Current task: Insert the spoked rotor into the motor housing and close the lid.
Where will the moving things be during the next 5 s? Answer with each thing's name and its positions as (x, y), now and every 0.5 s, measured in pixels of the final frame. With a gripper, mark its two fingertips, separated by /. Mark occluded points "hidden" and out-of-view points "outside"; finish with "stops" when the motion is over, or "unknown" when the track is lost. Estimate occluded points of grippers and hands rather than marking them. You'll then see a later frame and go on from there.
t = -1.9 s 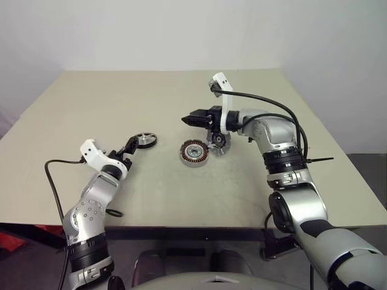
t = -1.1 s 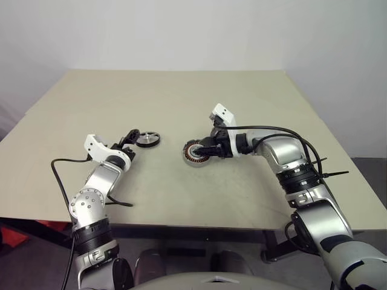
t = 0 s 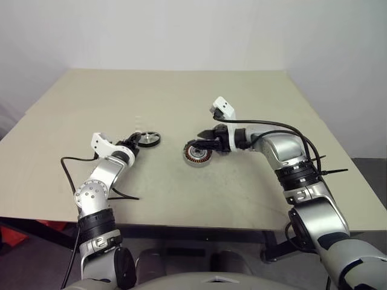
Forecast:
spoked rotor: (148, 140) (149, 141) (149, 140) (152, 138) (155, 133) (191, 138) (200, 147) (202, 146) (200, 149) (198, 150) (198, 152)
left gripper: (139, 133)/(138, 139) (138, 138)/(137, 141) (143, 141)/(142, 144) (147, 138)/(146, 141) (149, 134)/(148, 137) (183, 137)/(181, 141) (190, 146)/(189, 150) (193, 145)/(192, 149) (191, 146)/(190, 150) (191, 146)/(190, 150) (172, 148)/(171, 151)
right gripper: (189, 144)/(197, 135) (188, 142)/(195, 132) (188, 140)/(194, 130) (189, 139)/(196, 129) (195, 140)/(201, 129) (200, 143)/(206, 132) (200, 143)/(206, 133) (199, 143)/(206, 132) (198, 142)/(204, 131) (198, 140)/(204, 130) (190, 146)/(197, 136)

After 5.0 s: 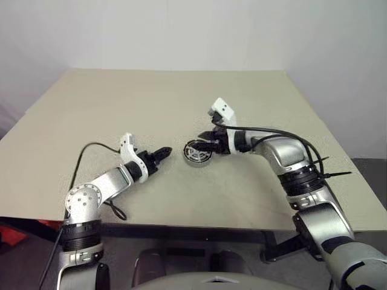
gray motor lid: (221, 138) (221, 138) (222, 138) (222, 138) (222, 138) (221, 138) (218, 139) (215, 140) (205, 151) (203, 155) (204, 155)
left gripper: (172, 148)/(171, 151) (170, 141)/(168, 144) (171, 141)/(169, 145) (172, 143)/(171, 146) (174, 144)/(173, 147) (175, 144)/(173, 147) (171, 141)/(169, 145) (167, 139)/(165, 142) (163, 134)/(161, 138) (162, 131)/(161, 134) (173, 140)/(171, 143)
right gripper: (190, 146)/(197, 136) (192, 147)/(197, 143) (193, 153)/(197, 150) (198, 150)/(201, 147) (221, 126)/(225, 123) (236, 115)/(239, 114) (220, 125)/(223, 124) (204, 134)/(207, 133) (195, 143)/(198, 141) (191, 148)/(195, 145) (197, 145)/(201, 141)

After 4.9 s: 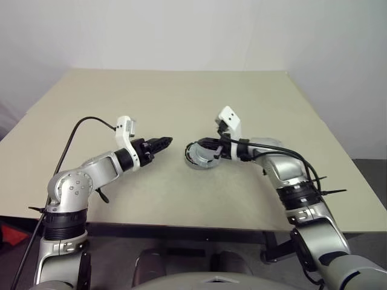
round motor housing: (199, 155) (198, 155) (198, 155) (196, 155) (195, 155) (195, 155) (194, 155) (193, 155) stops
gray motor lid: (204, 155) (203, 154) (202, 156) (200, 155) (199, 155) (199, 154) (197, 153) (195, 152) (192, 152) stops
left gripper: (172, 138)/(171, 141) (177, 146)/(175, 149) (178, 154)/(176, 156) (177, 154)/(176, 156) (176, 154)/(175, 156) (173, 154)/(171, 157) (171, 160)/(169, 163) (169, 166)/(167, 169) stops
right gripper: (197, 142)/(200, 141) (196, 157)/(203, 144) (193, 156)/(200, 144) (192, 161)/(202, 145) (191, 161)/(201, 144) (191, 158)/(199, 144) (189, 157)/(197, 142) (186, 155)/(194, 141) (182, 155)/(191, 141) stops

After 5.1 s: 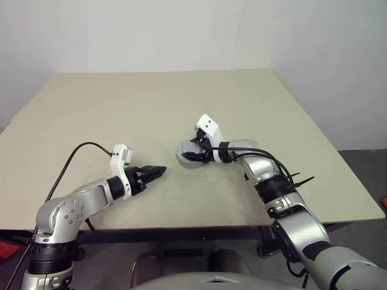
round motor housing: (190, 155) (190, 155) (192, 155) (194, 156) (195, 156) (196, 156) (196, 156) (197, 157) (200, 158) stops
gray motor lid: (190, 151) (190, 151) (192, 152) (194, 153) (195, 153) (196, 153) (196, 153) (197, 154) (200, 155) stops
left gripper: (167, 167)/(165, 170) (166, 167)/(165, 169) (166, 166)/(165, 169) (167, 166)/(165, 169) (172, 160)/(170, 163) (180, 150)/(178, 152) (188, 146)/(186, 149) (189, 150)/(187, 152) (191, 151)/(189, 153) stops
right gripper: (181, 154)/(190, 140) (181, 154)/(189, 140) (183, 155)/(191, 141) (184, 156)/(193, 142) (186, 157)/(194, 142) (187, 157)/(195, 143) (186, 157)/(195, 143) (188, 157)/(196, 143) (187, 159)/(198, 143) (189, 147)/(201, 137) (201, 147)/(210, 143)

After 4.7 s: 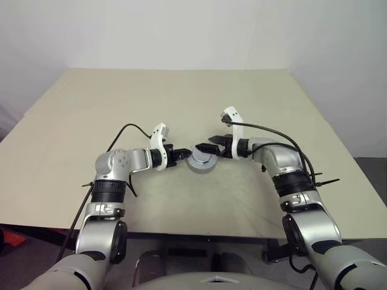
round motor housing: (201, 159) (202, 159) (203, 159) (201, 159) (198, 158) (197, 157) (197, 155) (196, 153) (195, 151) (191, 142) (183, 129)
gray motor lid: (201, 156) (202, 156) (203, 156) (201, 156) (198, 154) (197, 153) (197, 152) (196, 150) (195, 148) (191, 138) (183, 125)
left gripper: (192, 151)/(190, 153) (193, 153)/(191, 156) (193, 155)/(191, 158) (192, 156)/(190, 159) (189, 156)/(187, 159) (187, 156)/(185, 158) (186, 156)/(184, 158) (186, 156)/(184, 158) (186, 156)/(184, 158) (180, 148)/(178, 151) (166, 139)/(164, 143)
right gripper: (195, 146)/(208, 139) (205, 148)/(212, 146) (211, 154)/(215, 154) (208, 158)/(213, 160) (199, 154)/(209, 160) (191, 154)/(203, 163) (185, 154)/(198, 163) (187, 151)/(200, 160) (189, 147)/(202, 157) (186, 136)/(198, 147) (179, 122)/(190, 135)

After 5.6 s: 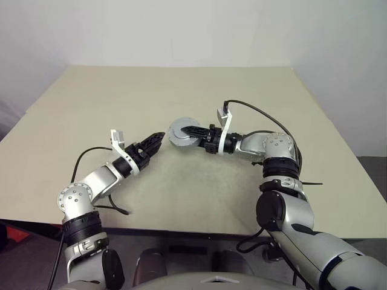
round motor housing: (185, 134) (181, 137) (182, 135) (181, 133) (180, 131) (179, 139) (160, 139) (138, 142) (122, 150) (112, 152) (103, 154)
gray motor lid: (185, 132) (181, 135) (182, 134) (181, 130) (180, 129) (178, 136) (159, 137) (137, 139) (122, 146) (111, 149) (103, 150)
left gripper: (165, 132)/(161, 143) (172, 126)/(168, 142) (175, 125)/(170, 141) (174, 123)/(169, 139) (174, 122)/(169, 138) (171, 129)/(167, 144) (151, 130)/(149, 146) (129, 134)/(129, 149) (113, 142)/(115, 156) (103, 145)/(105, 158) (94, 147)/(97, 159)

